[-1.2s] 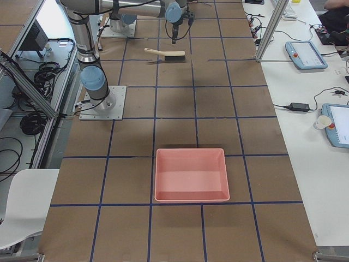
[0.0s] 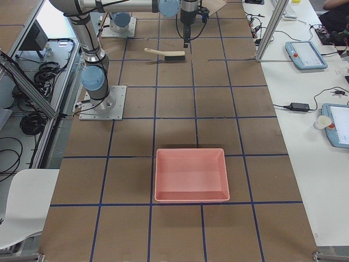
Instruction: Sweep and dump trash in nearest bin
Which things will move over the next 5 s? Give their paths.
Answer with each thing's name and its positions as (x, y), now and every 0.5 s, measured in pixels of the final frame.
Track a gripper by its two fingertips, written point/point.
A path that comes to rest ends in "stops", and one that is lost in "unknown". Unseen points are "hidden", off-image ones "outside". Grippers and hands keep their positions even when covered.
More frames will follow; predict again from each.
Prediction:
beige dustpan: (213, 3) (215, 14) (217, 24) (216, 33) (215, 42) (213, 48) (211, 51) (209, 53) stops
robot's left gripper: outside (198, 0)/(195, 2) (199, 12)/(197, 15) (199, 26)/(198, 28) (195, 34)/(194, 36) (192, 38)/(192, 41) (190, 42)/(189, 45) (187, 44)/(187, 47) (187, 42)/(186, 46) (190, 23)/(190, 31) outside/(186, 5)
robot's right gripper: (185, 37)/(186, 47) (183, 40)/(184, 50) (183, 41)/(183, 51) (183, 41)/(184, 51) (184, 42)/(185, 52) (185, 47)/(186, 57) stops

